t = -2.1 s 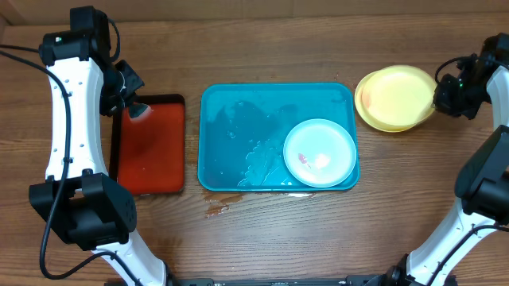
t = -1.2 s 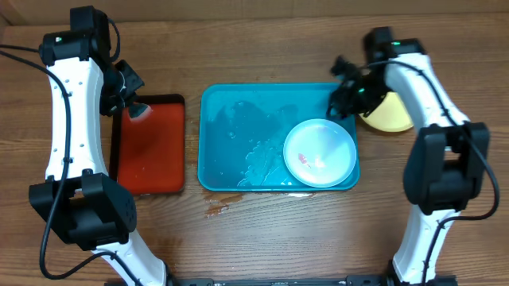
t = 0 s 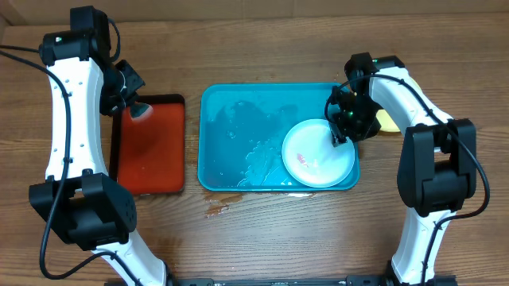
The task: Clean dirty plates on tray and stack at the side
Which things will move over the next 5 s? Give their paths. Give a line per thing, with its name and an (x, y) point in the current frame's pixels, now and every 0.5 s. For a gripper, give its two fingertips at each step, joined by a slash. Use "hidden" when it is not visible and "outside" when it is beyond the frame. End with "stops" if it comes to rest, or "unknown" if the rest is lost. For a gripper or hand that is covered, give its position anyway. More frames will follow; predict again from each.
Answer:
light blue plate: (318, 153) (304, 153) (287, 142) (272, 140) (260, 133) (254, 131) (256, 128) stops
green and pink sponge: (138, 109) (145, 106) (173, 105) (209, 109) (244, 122) (255, 126) (257, 134) (246, 130) (242, 125) (246, 122) (222, 122)
robot's left gripper: (132, 104)/(132, 103) (137, 102)/(137, 102) (171, 98)/(171, 98) (209, 99)/(209, 99) (253, 118)/(253, 118) (255, 116)/(255, 116) (254, 124)/(255, 124) (231, 131)/(231, 130) (254, 114)/(254, 114) (236, 116)/(236, 116) (214, 113)/(214, 113)
robot's right gripper: (335, 147)/(352, 143) (335, 149)/(343, 149) (314, 148)/(319, 148) (305, 138)/(305, 138) (289, 134)/(289, 134) stops

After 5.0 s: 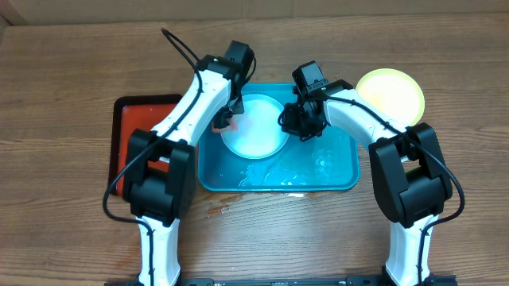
light blue plate: (254, 126) (254, 126) (254, 126) (254, 126) (254, 126) (254, 126) (254, 126) (255, 117) (254, 105) (254, 94) (264, 98)
green and pink sponge: (225, 122) (180, 121) (156, 130) (160, 141) (158, 141) (158, 142) (156, 138) stops
robot's left gripper: (215, 114)/(215, 114) (150, 117)/(150, 117) (150, 125)/(151, 125) (151, 138)/(158, 133) (142, 130)/(149, 125) (152, 138)/(152, 138) (141, 134)/(141, 133) (121, 133)/(151, 109) stops
robot's right gripper: (288, 131)/(288, 131) (289, 131)/(289, 131) (289, 131)/(289, 131) (289, 132)/(289, 132) (289, 132)/(289, 132) (289, 132)/(289, 132) (289, 132)/(289, 132) (292, 115)/(292, 115) (288, 94)/(288, 94) (269, 84)/(269, 84) (280, 94)/(280, 94)

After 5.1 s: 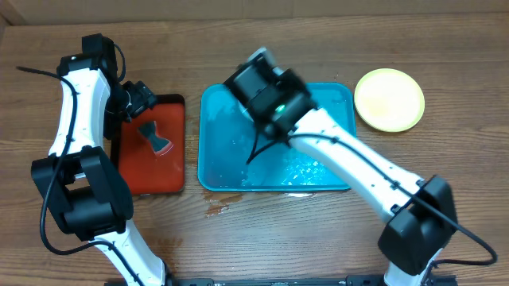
light blue plate: (266, 99) (354, 78) (390, 82) (390, 97) stops
robot's right gripper: (295, 84)/(295, 84) (399, 71)/(399, 71) (421, 100)/(421, 100) (420, 101)/(429, 107) (407, 103)/(438, 123) (389, 116)/(428, 129) (377, 144)/(417, 153) (374, 146)/(414, 155) (359, 170)/(395, 163) (355, 174)/(393, 159) (362, 164)/(404, 152)

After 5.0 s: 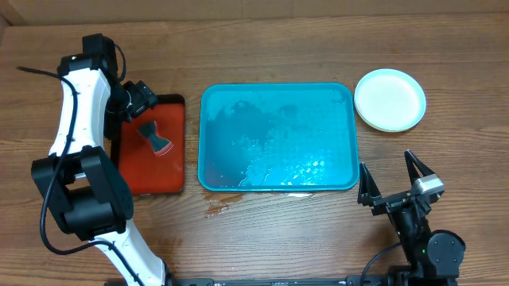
robot's left gripper: (122, 133)/(152, 109) (122, 133)/(152, 109) (122, 133)/(152, 109) (122, 133)/(152, 109) (123, 130)/(153, 105) (146, 101)/(187, 92) (144, 157)/(185, 150) (142, 171)/(182, 164) stops
robot's right gripper: (362, 164)/(404, 152) (372, 161)/(412, 159) stops

